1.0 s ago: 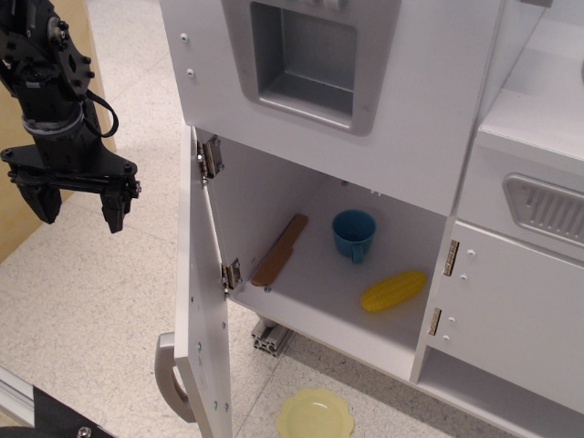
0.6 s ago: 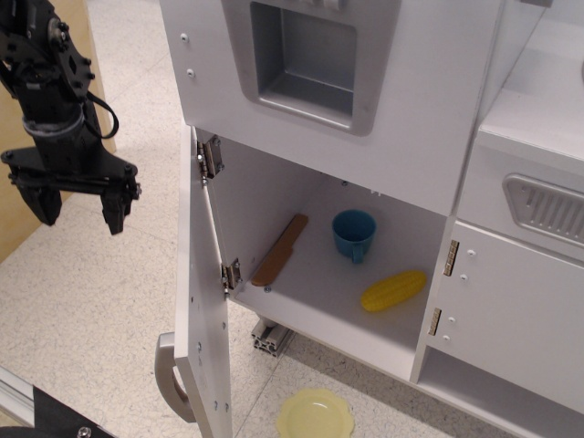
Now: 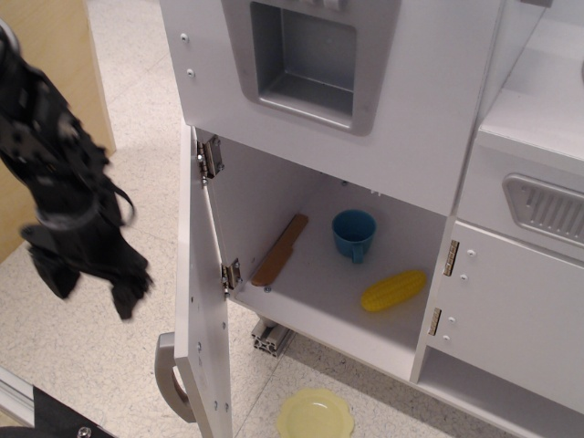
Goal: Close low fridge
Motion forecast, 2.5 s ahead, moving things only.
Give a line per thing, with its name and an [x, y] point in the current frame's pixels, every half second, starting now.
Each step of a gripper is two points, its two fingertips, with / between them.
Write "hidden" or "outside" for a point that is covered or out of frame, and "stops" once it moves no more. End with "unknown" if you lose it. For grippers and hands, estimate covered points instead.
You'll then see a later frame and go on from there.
white lower fridge door: [203, 301] [234, 300] [282, 299] [306, 276] [316, 266] [316, 266]
black gripper: [63, 297]/[125, 318] [139, 308]/[201, 332] [216, 295]/[279, 314] [254, 278]/[317, 290] [277, 269]/[337, 277] [275, 280]/[334, 290]

